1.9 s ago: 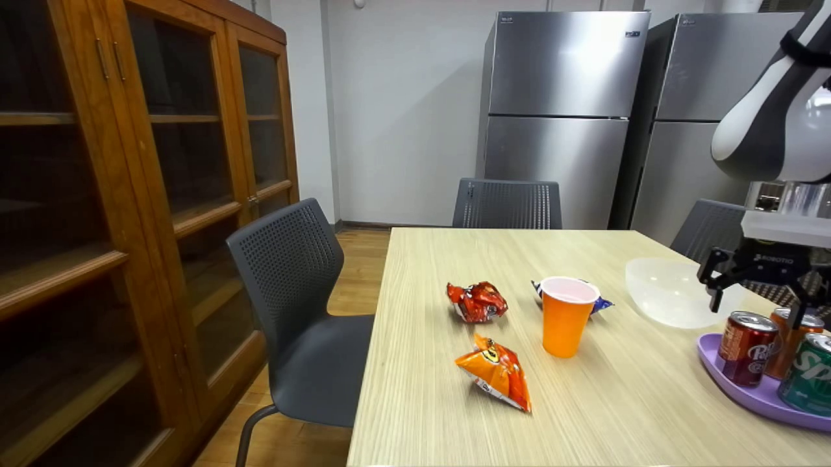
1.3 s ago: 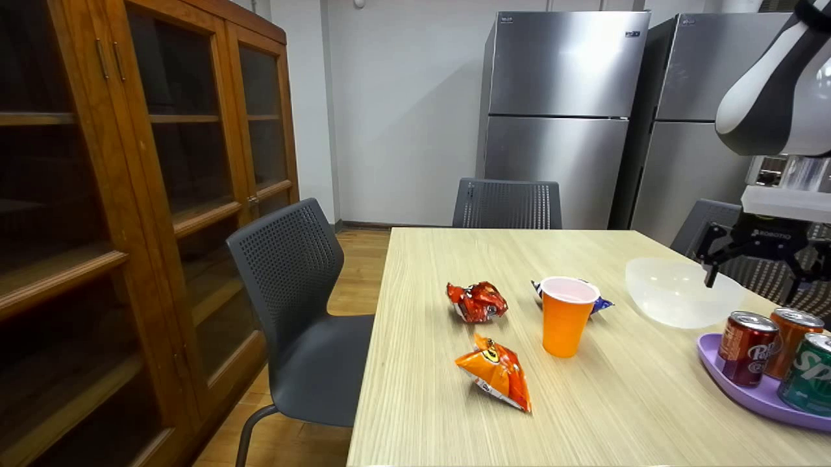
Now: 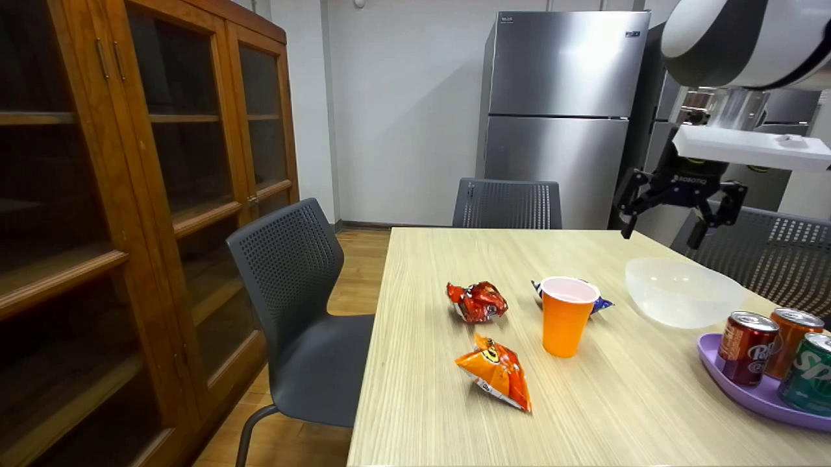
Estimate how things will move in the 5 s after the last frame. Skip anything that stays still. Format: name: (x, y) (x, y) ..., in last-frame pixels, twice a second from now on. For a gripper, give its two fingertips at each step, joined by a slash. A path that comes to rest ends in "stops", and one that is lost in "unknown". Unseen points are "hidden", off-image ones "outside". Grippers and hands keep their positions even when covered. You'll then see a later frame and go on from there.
gripper: (690, 246)/(629, 238) (626, 238)/(568, 233) (572, 248)/(512, 244) (551, 274)/(489, 270) (538, 303)/(476, 298) (532, 321)/(473, 315) (524, 336)/(466, 328) (514, 343)/(458, 332) (509, 345)/(454, 332) (507, 348)/(453, 335) (495, 353)/(460, 344)

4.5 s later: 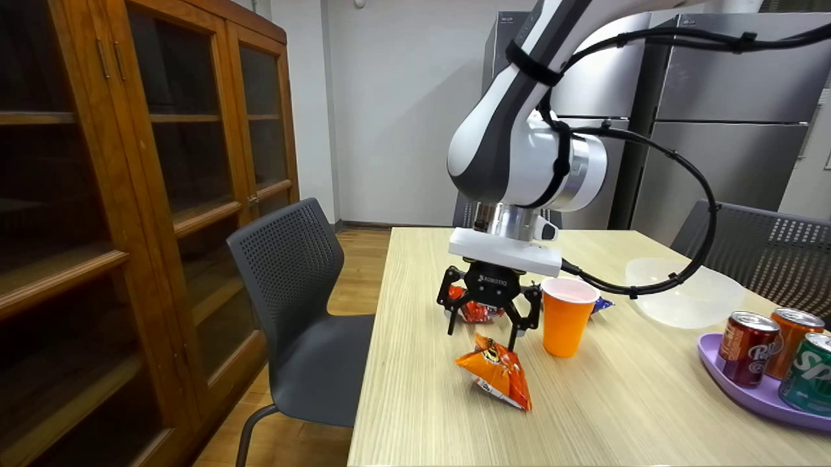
orange snack bag: (496, 372) (490, 371) (484, 369) (477, 362) (466, 328) (467, 281) (500, 238) (553, 216) (612, 208) (654, 212) (686, 220)
gripper: (507, 348)/(453, 335) (496, 353)/(460, 344) (478, 351)/(474, 350) (472, 349)/(472, 349) (459, 317)/(459, 317) (466, 264)/(465, 264) (497, 220)/(497, 220) (556, 195)/(555, 195) (614, 191)/(614, 191) (670, 194)/(670, 193) (697, 202)/(696, 202)

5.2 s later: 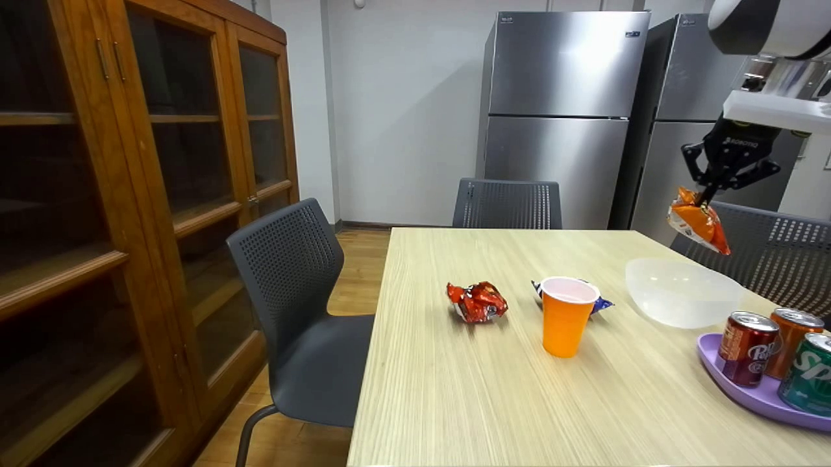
orange snack bag: (699, 223) (701, 241) (702, 256) (697, 268) (691, 278) (685, 287) (680, 295) stops
gripper: (700, 206)/(700, 206) (704, 223)/(703, 223) (705, 241)/(704, 241) (696, 256)/(696, 255) (694, 270)/(694, 270) (694, 283)/(694, 283) (706, 283)/(686, 280) (728, 256)/(680, 249) (725, 227)/(672, 219) (700, 213)/(648, 205) (684, 214)/(633, 207)

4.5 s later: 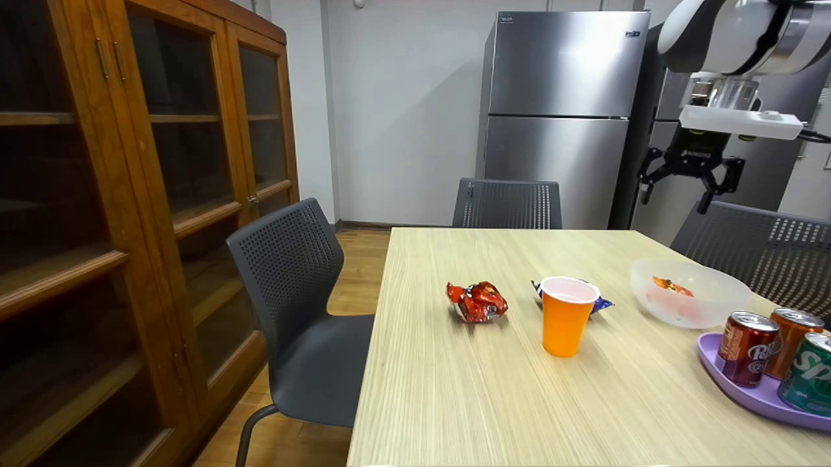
gripper: (698, 212)/(646, 205) (684, 214)/(633, 207) (682, 216)/(631, 210) (660, 224)/(609, 216) (626, 243)/(578, 230) (605, 265)/(560, 250) (596, 282)/(554, 265) (594, 288)/(553, 271) (588, 290)/(550, 272) (582, 290)/(545, 273) (568, 290)/(551, 282)

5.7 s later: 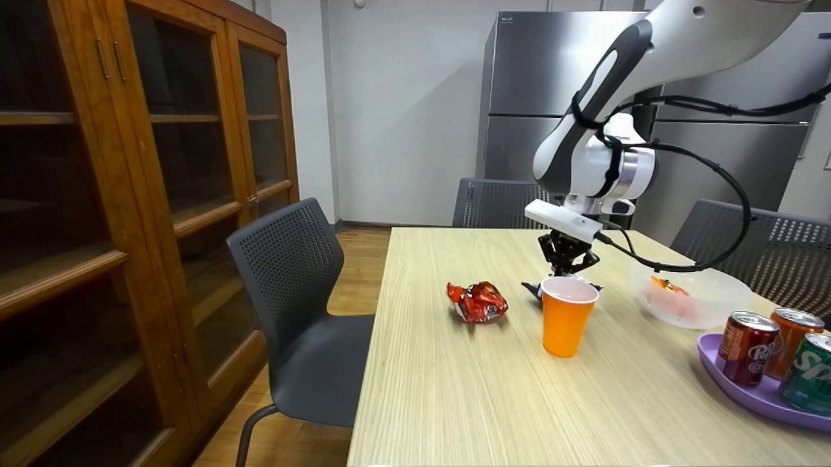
blue and white snack bag: (561, 292) (554, 269) (567, 235) (609, 231) (660, 247) (694, 264) (704, 272) (705, 275) (707, 280) stops
gripper: (557, 284)/(557, 284) (551, 260)/(550, 260) (564, 226)/(563, 226) (602, 219)/(602, 219) (656, 236)/(656, 236) (688, 251)/(688, 251) (697, 259)/(697, 259) (699, 262)/(698, 262) (701, 271)/(700, 271) (705, 278)/(691, 269) (696, 264)/(662, 243)

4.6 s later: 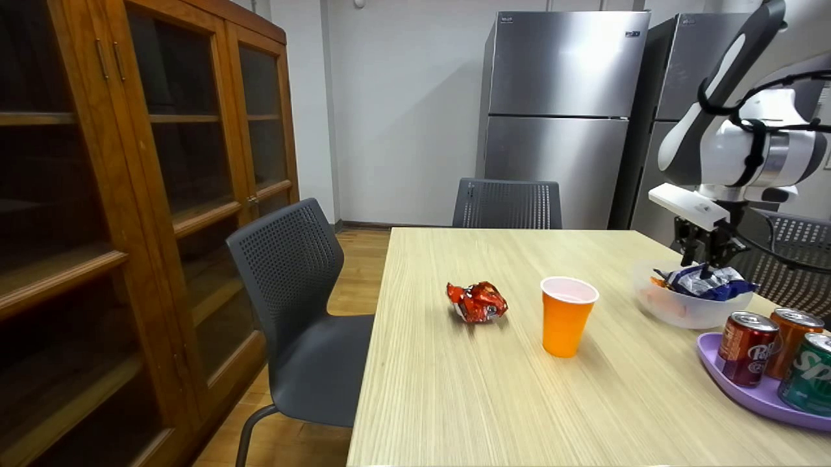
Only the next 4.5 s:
gripper: (705, 277)/(687, 266) (691, 258)/(654, 237) (644, 235)/(608, 215) (590, 219)/(554, 201) (535, 218)/(497, 201) (511, 227)/(470, 213) (502, 246)/(460, 233) (496, 270)/(455, 255) (492, 284)/(453, 268) (490, 294)/(452, 277)

